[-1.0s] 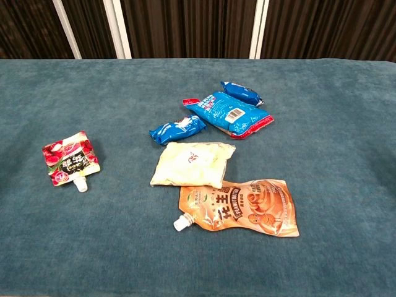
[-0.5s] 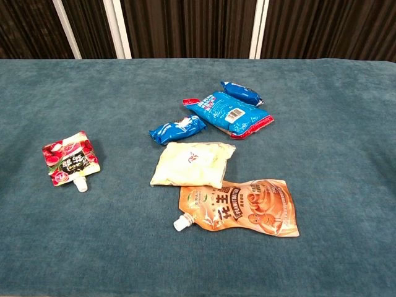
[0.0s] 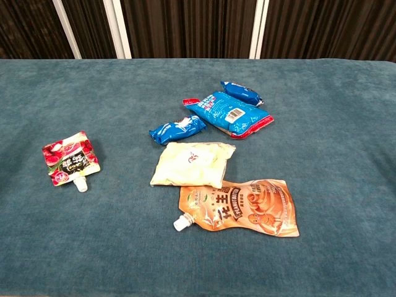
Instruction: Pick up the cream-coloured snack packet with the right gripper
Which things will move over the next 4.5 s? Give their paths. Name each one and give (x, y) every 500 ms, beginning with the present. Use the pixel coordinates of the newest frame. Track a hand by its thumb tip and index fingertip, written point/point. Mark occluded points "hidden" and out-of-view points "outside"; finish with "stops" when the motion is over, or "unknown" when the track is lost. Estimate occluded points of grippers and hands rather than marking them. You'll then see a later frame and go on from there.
cream-coloured snack packet: (192, 164) (192, 164) (192, 164) (192, 164) (192, 164) (192, 164) (191, 163) (194, 160) (213, 111) (267, 31)
right robot hand: outside outside (347, 167)/(316, 104) (275, 185)/(247, 125) (236, 191)/(213, 133) (219, 194)/(196, 138) (208, 188)/(191, 141) (200, 173)/(195, 142) (214, 119)/(217, 93) (269, 28)/(273, 16)

